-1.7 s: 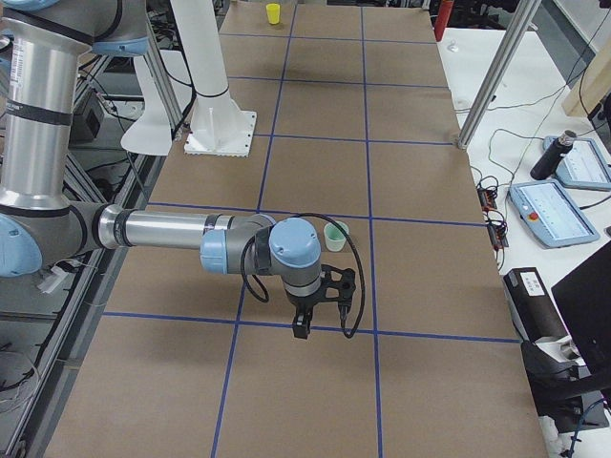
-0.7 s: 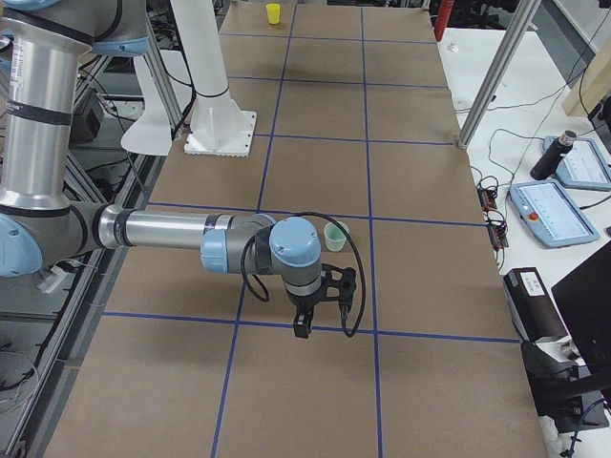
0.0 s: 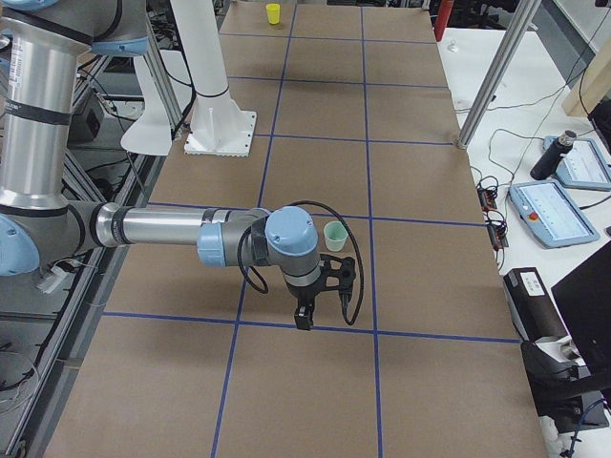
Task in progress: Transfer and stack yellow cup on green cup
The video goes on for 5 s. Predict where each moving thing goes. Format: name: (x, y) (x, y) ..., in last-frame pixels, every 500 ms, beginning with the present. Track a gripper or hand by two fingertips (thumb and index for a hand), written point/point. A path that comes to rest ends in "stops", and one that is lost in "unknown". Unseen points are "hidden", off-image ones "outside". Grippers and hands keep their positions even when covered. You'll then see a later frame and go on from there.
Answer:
human hand: outside outside outside outside (586, 13)/(590, 21) (582, 13)/(585, 22) (578, 13)/(580, 23) (576, 15)/(578, 25) stops
robot's left gripper: outside outside outside outside/(319, 1) outside/(305, 6) outside/(297, 4) (278, 6)/(293, 10) (270, 15)/(285, 17) (271, 18)/(285, 19) (271, 16)/(285, 18) (271, 12)/(285, 14)
robot's right gripper: (315, 287)/(310, 322) (320, 286)/(315, 321) (318, 288)/(312, 323) (313, 291)/(307, 326) (310, 292)/(304, 326) (308, 293)/(302, 328) stops

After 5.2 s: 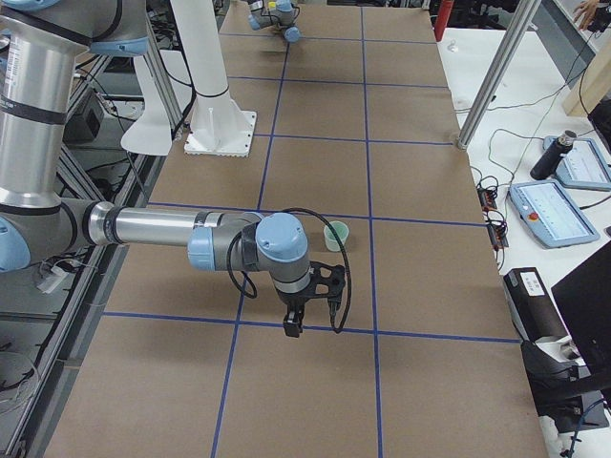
yellow cup: (273, 11) (273, 10) (273, 10) hidden hidden hidden hidden (396, 1) (396, 15) (395, 37) (389, 48)
robot's left gripper: (271, 12)/(285, 13) (272, 11)/(285, 12) (274, 9)/(284, 10) outside outside outside outside outside (399, 15)/(404, 26) (400, 39)/(399, 47) (395, 51)/(391, 58)
robot's right gripper: (306, 294)/(299, 329) (306, 295)/(299, 330) (307, 294)/(300, 329) (307, 293)/(301, 327) (308, 291)/(302, 326) (308, 291)/(302, 326) (309, 292)/(302, 326) (309, 292)/(303, 327) (309, 289)/(302, 324) (318, 274)/(311, 309) (348, 241)/(346, 273)

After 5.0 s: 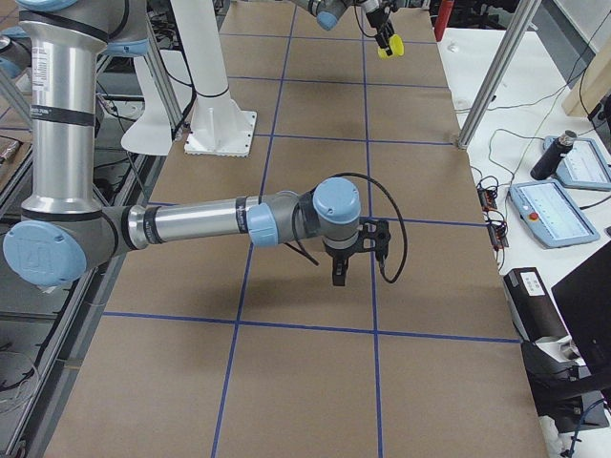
yellow cup: (390, 47) (379, 60) (368, 73) (357, 80) (346, 82) (335, 84) (330, 86) (328, 88) stops
robot's left gripper: (396, 49)/(392, 56) (384, 68)/(377, 74) (373, 82)/(363, 86) (365, 87)/(354, 89) (350, 92)/(338, 92) (342, 93)/(329, 91) (338, 94)/(324, 91) (338, 94)/(324, 92) (338, 95)/(324, 92) stops
robot's right gripper: (344, 245)/(341, 278) (375, 200)/(379, 228) (377, 164)/(382, 188) (372, 138)/(375, 161) (362, 109)/(363, 133) (353, 88)/(353, 112) (344, 90)/(343, 112) (338, 90)/(337, 111) (335, 91)/(334, 111) (333, 92)/(333, 111) (332, 95)/(331, 109)

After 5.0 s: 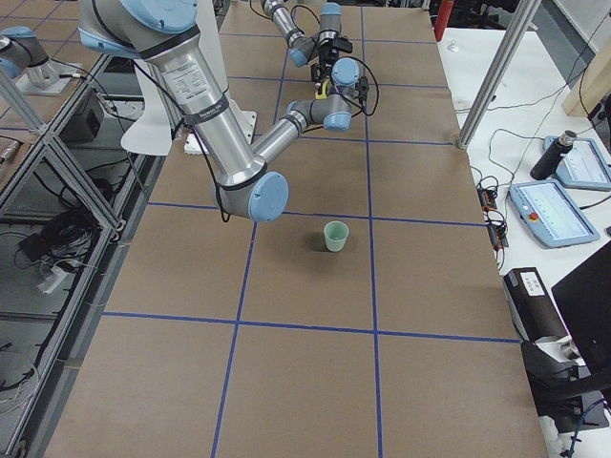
yellow cup: (326, 90) (326, 90) (326, 90) (325, 91) (325, 94) (326, 98) (349, 118) (372, 137) (383, 159) (365, 185) (348, 209)
robot's left gripper: (335, 99)/(321, 95) (336, 100)/(322, 97) (335, 100)/(321, 97) (334, 100)/(320, 97) (336, 99)/(319, 94) (336, 97)/(318, 92) (335, 97)/(318, 91) (339, 97)/(322, 92) (355, 90)/(340, 88) (371, 79)/(360, 80) (383, 67)/(374, 71)
robot's right gripper: (332, 95)/(331, 109) (331, 99)/(331, 106) (331, 101)/(330, 106) (329, 105)/(329, 106) (328, 106)/(328, 107) (330, 107)/(330, 108) (352, 123)/(352, 124) (380, 146)/(380, 147) (390, 167)/(390, 168) (374, 196)/(374, 197) (354, 214)/(355, 215)

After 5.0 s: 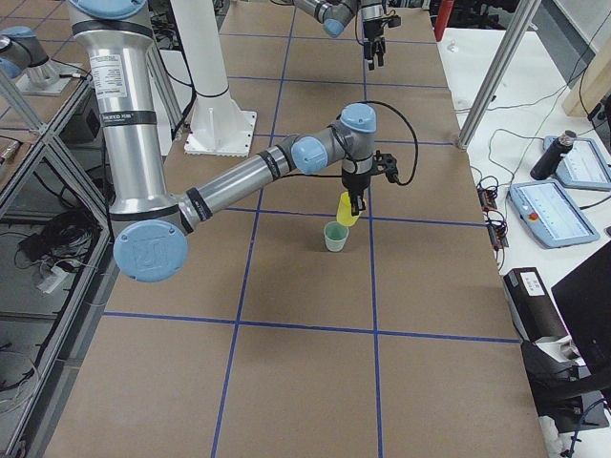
yellow cup: (348, 209) (345, 215) (342, 220) (339, 222) (337, 223) (336, 224) (336, 228) (336, 231) (336, 232) (336, 232) hidden
robot's left gripper: (382, 68)/(373, 71) (388, 62)/(378, 67) (388, 61)/(378, 67) (388, 61)/(378, 67) (388, 61)/(378, 67) (388, 61)/(378, 67) (389, 60)/(379, 66) (397, 48)/(388, 54) (410, 17)/(400, 26) outside outside
robot's right gripper: (355, 213)/(355, 214) (349, 221)/(349, 222) (349, 225)/(349, 226) (347, 226)/(347, 227) (345, 226)/(345, 227) (344, 226)/(344, 227) (344, 221)/(347, 231) (353, 216)/(358, 239) (358, 222)/(361, 248) (353, 237)/(355, 267) (340, 262)/(338, 294)

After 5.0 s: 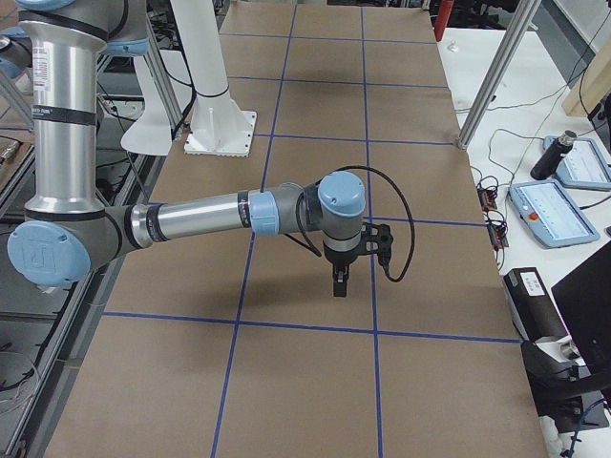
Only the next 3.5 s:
robot's right gripper: (342, 260)/(341, 292) (330, 281)/(325, 315) (329, 289)/(324, 323) (330, 290)/(324, 324) (332, 288)/(327, 322) stops

